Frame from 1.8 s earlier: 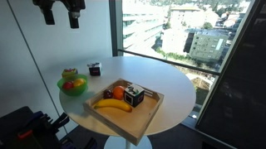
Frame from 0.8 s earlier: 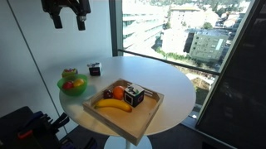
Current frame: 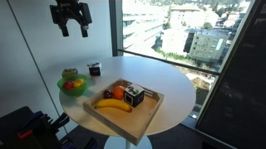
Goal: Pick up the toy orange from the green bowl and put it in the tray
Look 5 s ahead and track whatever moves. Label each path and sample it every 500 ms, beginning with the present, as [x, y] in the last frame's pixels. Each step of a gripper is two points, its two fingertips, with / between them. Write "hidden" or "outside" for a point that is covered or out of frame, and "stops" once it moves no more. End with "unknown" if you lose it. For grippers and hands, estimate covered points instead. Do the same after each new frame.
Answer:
gripper: [85, 38]/[67, 37] [85, 44]/[70, 42] [85, 49]/[70, 46] [85, 49]/[70, 47] [83, 58]/[67, 55] [82, 68]/[67, 65] [84, 73]/[69, 71] [86, 75]/[71, 73] [86, 78]/[72, 76] [87, 80]/[73, 80] [87, 81]/[72, 81]

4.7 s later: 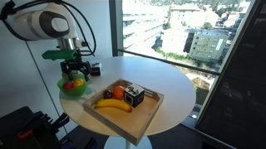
toy orange: [79, 84] [79, 84] [79, 84] [79, 84] [79, 84] [79, 84] [79, 84] [79, 84] [79, 84] [80, 82] [82, 78]
gripper: [87, 81]/[73, 81] [87, 81]/[72, 81] [87, 79]/[73, 80] [87, 80]/[73, 81] [87, 81]/[73, 81] [87, 81]/[73, 82] [86, 82]/[72, 83] [85, 83]/[75, 83] [85, 83]/[76, 83] [86, 81]/[77, 81] [87, 76]/[78, 76]

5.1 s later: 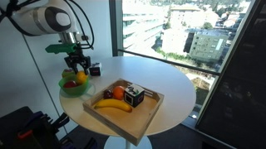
toy orange: [82, 77] [81, 72] [82, 70] [88, 70] [96, 74] [102, 79] [107, 86] [108, 90] [108, 91] [110, 95] [111, 99]
gripper: [87, 75]/[78, 75] [86, 71]/[77, 70] [87, 69]/[79, 68] [93, 69]/[85, 67] [101, 72]/[93, 69] [107, 79]/[100, 75] [112, 87]/[104, 81] [113, 91]/[105, 85] [112, 92]/[105, 86] [114, 96]/[107, 90] [115, 101]/[108, 95]

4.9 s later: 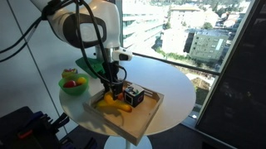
toy orange: [111, 98] [112, 102] [113, 107] [123, 119] [134, 124] stops
gripper: [115, 100]/[108, 93] [117, 103]/[108, 98] [118, 105]/[108, 100] [121, 105]/[107, 98] [121, 103]/[109, 95] [122, 95]/[110, 87] [121, 85]/[108, 78] [116, 76]/[103, 70] [107, 69]/[94, 63] [96, 63]/[83, 57] [95, 53]/[81, 48]

